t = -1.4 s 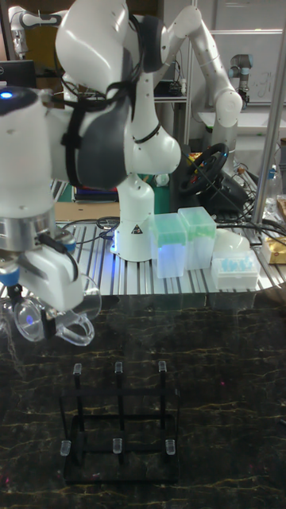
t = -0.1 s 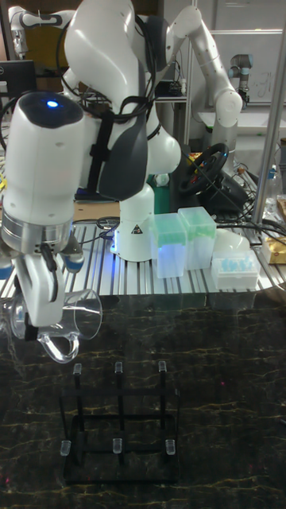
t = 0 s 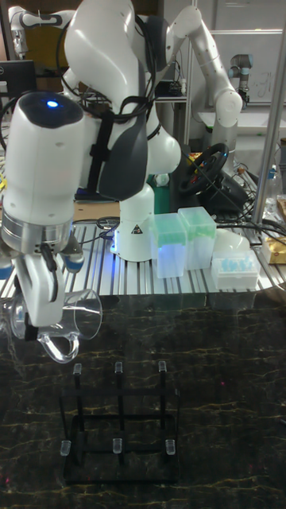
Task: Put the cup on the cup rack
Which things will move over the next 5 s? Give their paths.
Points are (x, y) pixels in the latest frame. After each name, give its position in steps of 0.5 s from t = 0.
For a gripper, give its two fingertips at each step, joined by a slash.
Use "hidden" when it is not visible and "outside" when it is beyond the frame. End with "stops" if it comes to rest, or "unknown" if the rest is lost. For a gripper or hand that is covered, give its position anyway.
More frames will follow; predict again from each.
clear cup with handle: (57, 319) (58, 317) (58, 315) (58, 314) (59, 313) (51, 322) (41, 333) (39, 340) (38, 345) (37, 350) (38, 355)
robot gripper: (31, 339)/(20, 302) (33, 338)/(19, 301) (35, 338)/(19, 300) (35, 337)/(19, 300) (35, 337)/(20, 299) (21, 343)/(12, 305) (4, 351)/(3, 312) (0, 355)/(1, 315) (0, 359)/(1, 319) (0, 364)/(0, 324) (0, 369)/(1, 328)

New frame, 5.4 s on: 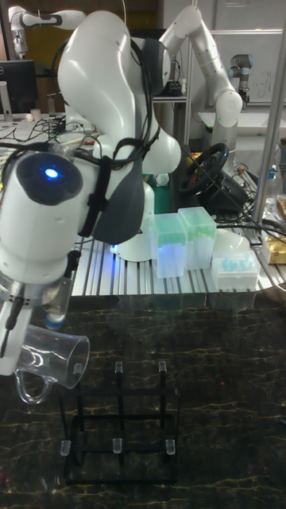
clear cup with handle: (43, 359) (47, 360) (51, 362) (53, 364) (55, 365) (57, 368) (59, 370) (61, 372) (63, 374) (66, 376) (68, 378)
robot gripper: (0, 372)/(7, 333) (3, 372)/(12, 333) (7, 371)/(16, 334) (9, 372)/(19, 335) (12, 373)/(21, 335) (16, 374)/(26, 337) (19, 375)/(30, 338) (23, 375)/(34, 339) (26, 376)/(39, 340) (30, 376)/(43, 341) (34, 377)/(48, 342)

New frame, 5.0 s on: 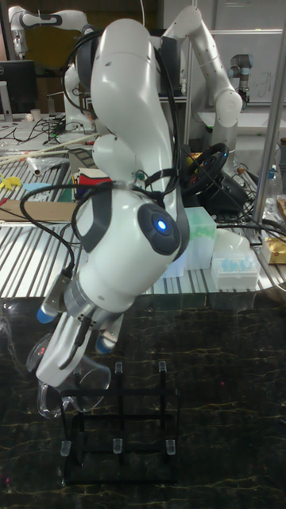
clear cup with handle: (68, 378) (69, 380) (70, 382) (71, 383) (72, 385) (73, 386) (73, 387) (74, 388) (76, 389) (77, 390) (78, 392)
robot gripper: (34, 377)/(48, 342) (35, 379)/(50, 344) (36, 382)/(52, 346) (37, 383)/(54, 348) (39, 385)/(55, 349) (41, 386)/(57, 350) (42, 387)/(58, 352) (42, 388)/(59, 351) (43, 390)/(59, 351) (43, 392)/(60, 350) (43, 394)/(61, 349)

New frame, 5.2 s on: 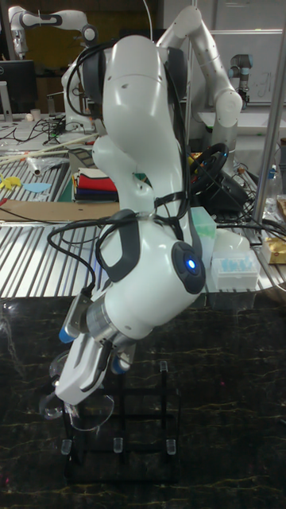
robot gripper: (43, 394)/(61, 348) (38, 390)/(55, 345) (32, 384)/(48, 340) (33, 372)/(44, 329) (37, 355)/(41, 313) (48, 347)/(38, 306) (57, 340)/(36, 301) (57, 335)/(39, 303) (57, 329)/(42, 305) (57, 324)/(45, 307) (58, 319)/(47, 309)

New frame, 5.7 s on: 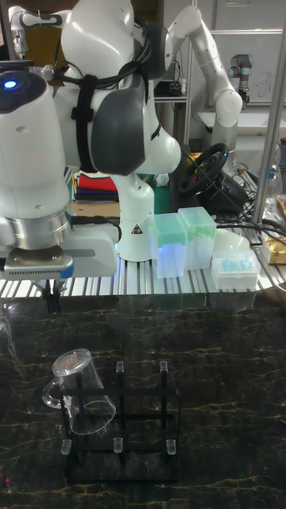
robot gripper: (58, 312)/(51, 312) (58, 315)/(52, 315) (57, 317)/(51, 317) (57, 317)/(51, 317) (59, 317)/(52, 317) (67, 314)/(61, 314) (91, 309)/(85, 309) (111, 304)/(105, 304) (119, 300)/(113, 300) (122, 297)/(116, 297) (124, 295)/(119, 295)

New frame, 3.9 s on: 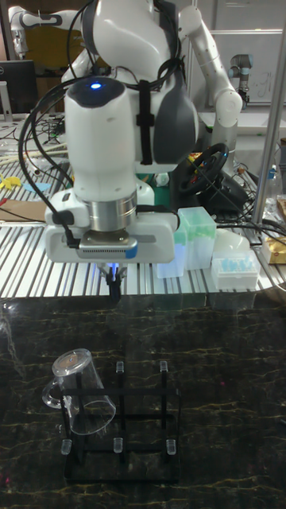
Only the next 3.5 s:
robot gripper: (118, 301)/(113, 301) (122, 298)/(116, 298) (124, 295)/(119, 295) (125, 294)/(119, 294) (124, 290)/(119, 290) stops

